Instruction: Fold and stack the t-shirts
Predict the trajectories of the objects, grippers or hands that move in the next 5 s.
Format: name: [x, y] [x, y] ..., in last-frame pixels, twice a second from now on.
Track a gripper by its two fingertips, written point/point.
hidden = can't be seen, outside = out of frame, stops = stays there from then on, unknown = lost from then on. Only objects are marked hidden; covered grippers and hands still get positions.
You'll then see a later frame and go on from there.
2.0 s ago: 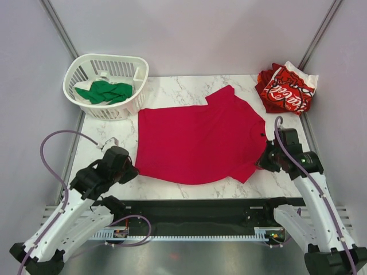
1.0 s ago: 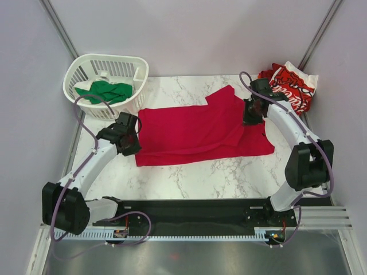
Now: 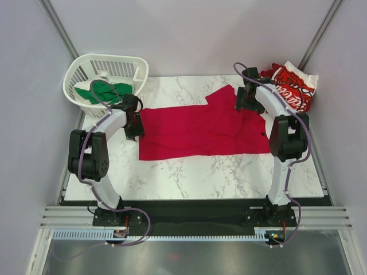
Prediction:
plain red t-shirt: [204, 128] [204, 128] [204, 128] [204, 128] [205, 128] [205, 128] [205, 129] [206, 139] [208, 142] stops
robot's left gripper: [135, 140]/[142, 138] [127, 143]/[138, 139] [136, 162]/[146, 158] [139, 157]/[143, 155] [141, 154]/[141, 154] [141, 154]/[141, 154] [142, 156]/[142, 156] [141, 163]/[143, 162] [132, 155]/[148, 149] [131, 154]/[146, 150] [130, 154]/[145, 150]
robot's right gripper: [241, 112]/[257, 114] [245, 118]/[264, 124] [240, 142]/[256, 150] [239, 143]/[254, 152] [254, 146]/[267, 158] [264, 148]/[270, 155] [269, 150]/[269, 150] [275, 158]/[277, 161] [264, 140]/[275, 152] [238, 139]/[245, 144] [237, 142]/[243, 147]

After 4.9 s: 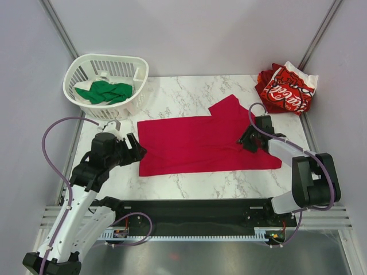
robot's left gripper: [130, 154]/[145, 150] [130, 154]/[145, 150] [130, 154]/[145, 150] [130, 154]/[145, 150] [130, 154]/[145, 150] [134, 155]/[148, 153] [135, 156]/[149, 154] [130, 153]/[147, 151] [136, 131]/[151, 129] [135, 125]/[149, 119] [139, 123]/[151, 117]
robot's right gripper: [237, 142]/[243, 146] [237, 143]/[242, 147] [240, 144]/[240, 144] [224, 120]/[234, 126] [228, 83]/[239, 88] [228, 92]/[238, 94] [229, 94]/[234, 95] [228, 94]/[228, 94] [230, 88]/[230, 88] [228, 97]/[228, 97] [230, 104]/[230, 104]

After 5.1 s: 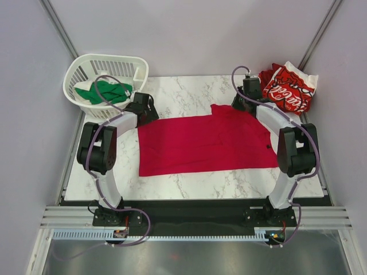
plain red t-shirt: [208, 143] [212, 141] [214, 140] [214, 140] [216, 139] [221, 137] [221, 137] [221, 137] [220, 135] [218, 133] [218, 137]
robot's left gripper: [142, 123]/[155, 118] [144, 120]/[158, 117] [148, 116]/[160, 114] [148, 113]/[159, 111] [149, 115]/[162, 112] [156, 108]/[169, 105] [160, 109]/[170, 107] [165, 107]/[165, 107] [162, 108]/[162, 108] [154, 103]/[154, 103] [151, 110]/[151, 110]
robot's right gripper: [234, 105]/[234, 105] [261, 95]/[261, 95] [263, 96]/[263, 96] [264, 98]/[264, 98] [275, 101]/[275, 101] [275, 96]/[275, 96] [273, 96]/[273, 96] [271, 97]/[271, 97] [249, 86]/[249, 86] [253, 83]/[253, 83] [255, 95]/[255, 95]

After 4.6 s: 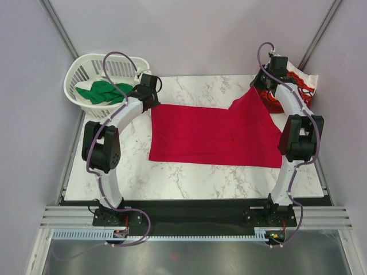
plain red t-shirt: [218, 133] [218, 139] [218, 144] [219, 147] [219, 147] [219, 147] [216, 145] [210, 144] [203, 144] [196, 144] [195, 144]
robot's left gripper: [152, 103]/[152, 103] [149, 117]/[149, 117] [148, 123]/[148, 123] [149, 128]/[149, 128] [139, 140]/[150, 139] [150, 138]/[161, 137] [161, 156]/[166, 156] [182, 187]/[187, 187] [194, 193]/[208, 194] [171, 191]/[183, 192] [171, 190]/[183, 191]
robot's right gripper: [252, 84]/[252, 84] [256, 105]/[256, 105] [265, 130]/[265, 130] [278, 136]/[278, 136] [273, 146]/[288, 159] [264, 144]/[279, 156] [250, 127]/[264, 137] [198, 86]/[210, 92] [196, 81]/[209, 84] [217, 100]/[233, 103] [221, 153]/[236, 154]

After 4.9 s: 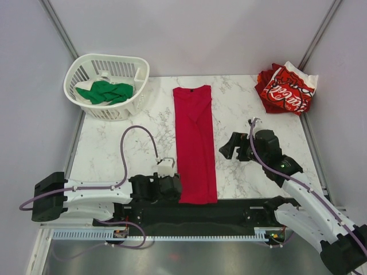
plain red t-shirt: [195, 144] [195, 145] [195, 145] [195, 145] [195, 145] [195, 145] [195, 145] [195, 142] [194, 136] [193, 129] [194, 128]
robot's left gripper: [169, 191]/[181, 191] [177, 194]/[185, 195] [177, 198]/[189, 198] [178, 200]/[189, 200] [174, 203]/[186, 203] [175, 202]/[185, 202] [182, 201]/[182, 201] [187, 198]/[187, 198] [179, 178]/[179, 178] [175, 150]/[175, 150] [178, 133]/[178, 133]
robot's right gripper: [220, 150]/[236, 150] [218, 168]/[232, 169] [212, 202]/[224, 201] [214, 198]/[222, 198] [217, 199]/[218, 199] [217, 199]/[218, 199] [217, 199]/[217, 199] [218, 195]/[218, 195] [215, 169]/[215, 169] [218, 142]/[218, 142] [213, 129]/[213, 129]

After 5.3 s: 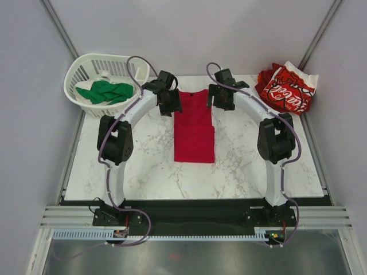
plain red t-shirt: [194, 127] [194, 127] [194, 127] [194, 127] [193, 131] [191, 135] [189, 136] [189, 135] [189, 130] stops
robot's left gripper: [172, 115]/[182, 113] [168, 133]/[178, 131] [168, 156]/[177, 155] [171, 157]/[179, 156] [178, 161]/[178, 161] [171, 176]/[171, 176] [168, 164]/[168, 164] [170, 132]/[170, 132] [172, 114]/[172, 114] [171, 102]/[178, 99] [165, 124]/[174, 122]
robot's right gripper: [210, 107]/[225, 109] [211, 133]/[225, 135] [212, 159]/[222, 162] [211, 159]/[214, 160] [212, 161]/[212, 161] [209, 175]/[209, 175] [212, 157]/[212, 157] [211, 127]/[211, 127] [210, 118]/[210, 118] [204, 96]/[217, 99] [198, 107]/[201, 108]

